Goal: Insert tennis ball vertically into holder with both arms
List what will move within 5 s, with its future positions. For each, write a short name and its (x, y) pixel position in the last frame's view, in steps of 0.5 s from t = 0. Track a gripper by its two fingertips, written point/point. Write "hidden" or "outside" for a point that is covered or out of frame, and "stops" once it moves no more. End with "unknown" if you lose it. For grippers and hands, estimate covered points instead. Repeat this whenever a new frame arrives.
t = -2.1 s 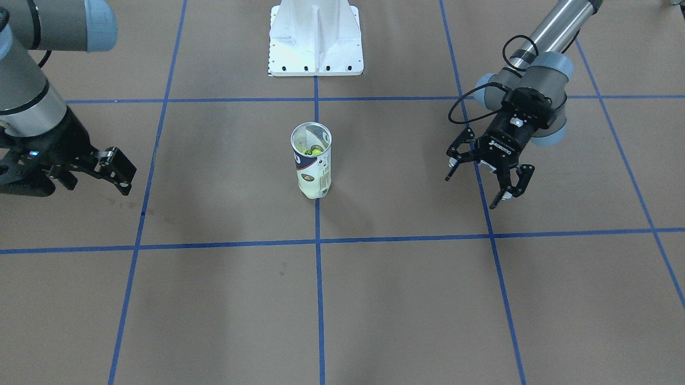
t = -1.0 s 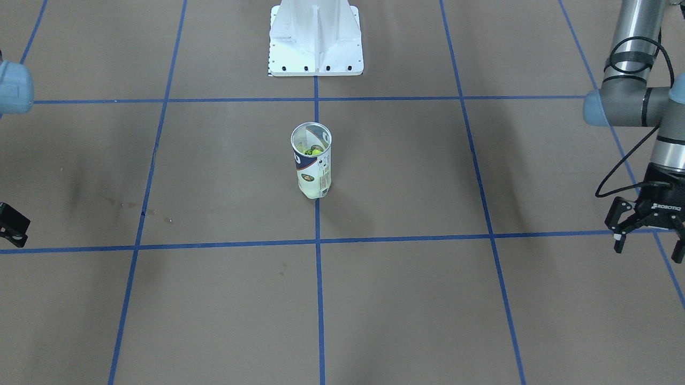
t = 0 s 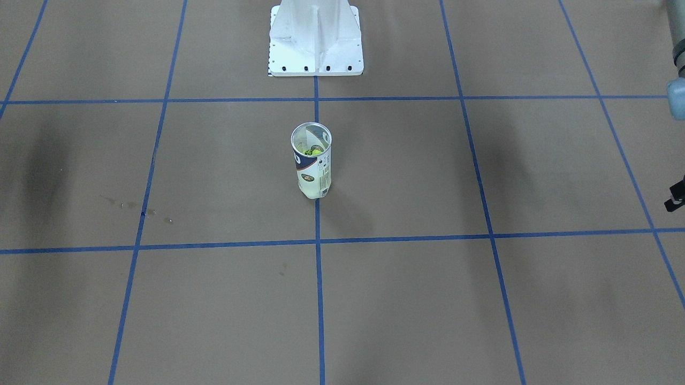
robot's left gripper: outside/(670, 208) outside/(684, 181) outside/(681, 146) outside/(678, 137) outside/(680, 141) outside outside/(683, 131) outside outside outside outside

